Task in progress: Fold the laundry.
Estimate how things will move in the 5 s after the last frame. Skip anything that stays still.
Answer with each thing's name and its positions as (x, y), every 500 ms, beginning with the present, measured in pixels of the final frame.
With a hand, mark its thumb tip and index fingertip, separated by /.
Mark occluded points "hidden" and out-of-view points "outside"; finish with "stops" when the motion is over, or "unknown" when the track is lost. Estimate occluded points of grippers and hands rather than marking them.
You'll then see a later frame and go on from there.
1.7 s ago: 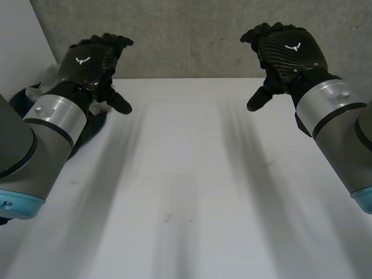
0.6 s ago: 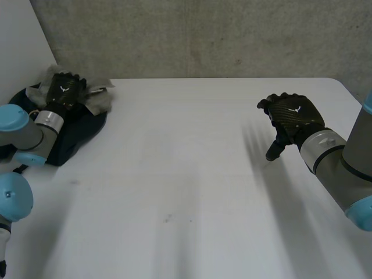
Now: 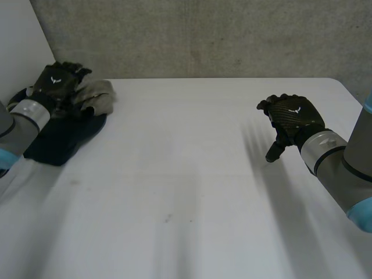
dark green shorts: (55, 123) (54, 119) (68, 130) (91, 150) (114, 170) (158, 171) (206, 168) (249, 165) (260, 167) (226, 147) (213, 151)
grey towel: (76, 93) (77, 92) (86, 94) (101, 98) (116, 102) (119, 102) stops
left robot hand: (83, 113)/(90, 71) (64, 109)/(63, 87) (77, 111)/(75, 86) (110, 117)/(112, 75) (144, 123)/(150, 64) (135, 129)/(142, 66) (115, 135)/(122, 72) (109, 150)/(118, 87) (178, 171)/(191, 131) (170, 98)/(178, 80) (193, 89)/(212, 60)
right robot hand: (269, 159)/(258, 107) (268, 161)/(256, 108) (272, 159)/(259, 106) (279, 155)/(266, 101) (286, 151)/(272, 97) (286, 136)/(273, 93) (283, 119)/(273, 89) (286, 110)/(275, 83) (296, 144)/(279, 101) (303, 164)/(284, 115) (317, 158)/(300, 104)

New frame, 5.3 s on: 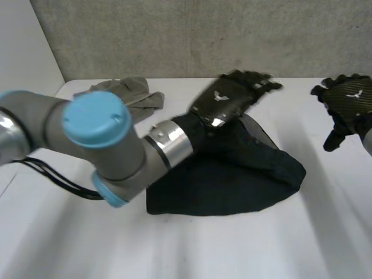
dark green shorts: (224, 169) (224, 169) (224, 163) (223, 144) (220, 125) (212, 80) (207, 51) (214, 107) (221, 163) (220, 187) (220, 187)
left robot hand: (246, 131)/(281, 86) (177, 216)/(195, 161) (165, 213)/(178, 176) (160, 156)/(169, 138) (147, 89)/(156, 73) (138, 55)/(146, 40) outside outside (169, 167)/(178, 152) (135, 172)/(161, 126) (157, 177)/(185, 144)
right robot hand: (327, 148)/(312, 92) (303, 191)/(273, 144) (296, 201)/(260, 160) (303, 154)/(278, 125) (307, 98)/(293, 80) (302, 86)/(288, 69) outside outside (302, 210)/(284, 189) (307, 239)/(279, 213) (311, 236)/(285, 208)

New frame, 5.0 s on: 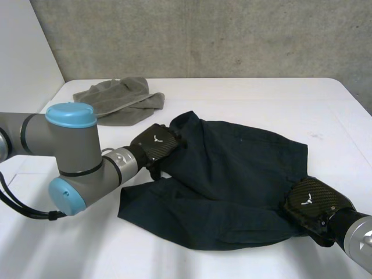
dark green shorts: (220, 187) (220, 187) (219, 187) (219, 187) (218, 187) (217, 187) (217, 186) (216, 160) (230, 153) (230, 153) (264, 155)
left robot hand: (157, 178)/(185, 144) (163, 166)/(173, 150) (158, 166)/(168, 150) (153, 165)/(162, 150) (148, 165)/(157, 150) (142, 187)/(159, 156) (163, 206)/(176, 187) (166, 119)/(176, 99) (171, 116)/(187, 71) (154, 167)/(165, 113) (151, 176)/(167, 122)
right robot hand: (311, 235)/(285, 208) (311, 239)/(284, 212) (310, 239)/(283, 212) (310, 239)/(282, 211) (309, 238)/(282, 210) (310, 233)/(283, 206) (308, 227)/(284, 199) (302, 158)/(288, 141) (301, 113)/(294, 70) (295, 180)/(286, 139) (345, 163)/(333, 137)

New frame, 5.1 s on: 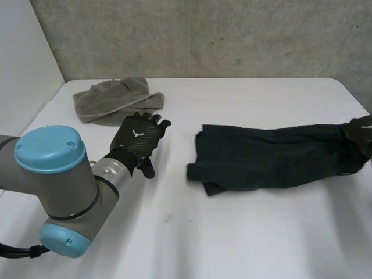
dark green shorts: (273, 156) (256, 160) (239, 164) (232, 165) (232, 165) (230, 164) (230, 150) (246, 141) (255, 140) (255, 140) (247, 143)
left robot hand: (151, 176)/(169, 123) (175, 179)/(191, 132) (199, 182)/(212, 142) (207, 182)/(221, 136) (196, 161)/(225, 99) (195, 162)/(222, 101) (191, 162)/(215, 102) (187, 159)/(209, 102) (186, 166)/(207, 110) (184, 177)/(204, 121) (181, 179)/(201, 123)
right robot hand: (357, 156)/(345, 134) (315, 164)/(302, 137) (272, 173)/(258, 140) (265, 179)/(251, 139) (283, 185)/(276, 140) (262, 186)/(257, 148) (257, 145)/(252, 129) (313, 111)/(310, 102) (331, 119)/(322, 98) (303, 142)/(284, 107) (284, 151)/(264, 116)

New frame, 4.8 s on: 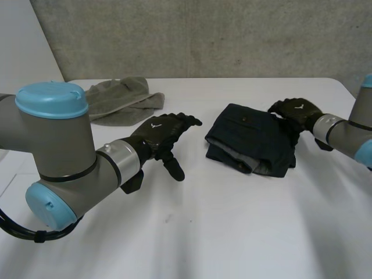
dark green shorts: (253, 140) (239, 148) (245, 150) (247, 149) (300, 133) (327, 126) (327, 127) (333, 128) stops
left robot hand: (181, 178)/(201, 123) (181, 180)/(201, 123) (181, 180)/(201, 123) (181, 181)/(200, 124) (178, 180)/(198, 123) (177, 179)/(196, 123) (177, 180)/(196, 124) (177, 180)/(196, 123) (147, 118)/(156, 58) (109, 116)/(117, 72) (99, 119)/(105, 96)
right robot hand: (291, 141)/(269, 111) (274, 166)/(256, 123) (282, 153)/(264, 117) (279, 147)/(268, 128) (337, 131)/(331, 117) outside (347, 136)/(338, 109) (367, 136)/(361, 107) (302, 109)/(290, 62) (241, 183)/(212, 133) (250, 209)/(218, 155)

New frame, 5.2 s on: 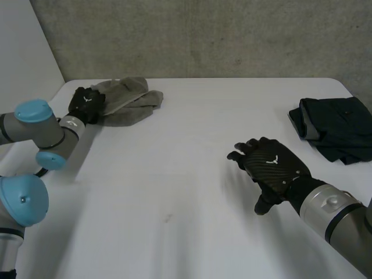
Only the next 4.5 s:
grey towel: (121, 102) (130, 125) (152, 180) (157, 100) (169, 100) (181, 173) (180, 173) (179, 172) (174, 168) (177, 154)
left robot hand: (98, 119)/(103, 105) (138, 122)/(146, 102) (146, 163)/(156, 141) (127, 59)/(136, 40) (139, 70)/(150, 48) (145, 192)/(162, 145) (101, 205)/(107, 153) (119, 219)/(126, 182) (130, 195)/(135, 171) (112, 138)/(119, 122)
right robot hand: (259, 212)/(228, 156) (281, 179)/(256, 122) (216, 206)/(194, 156) (224, 68)/(214, 46) (245, 94)/(229, 67) (236, 203)/(212, 158) (238, 240)/(212, 190) (220, 233)/(200, 189) (224, 201)/(212, 184) (247, 143)/(231, 126)

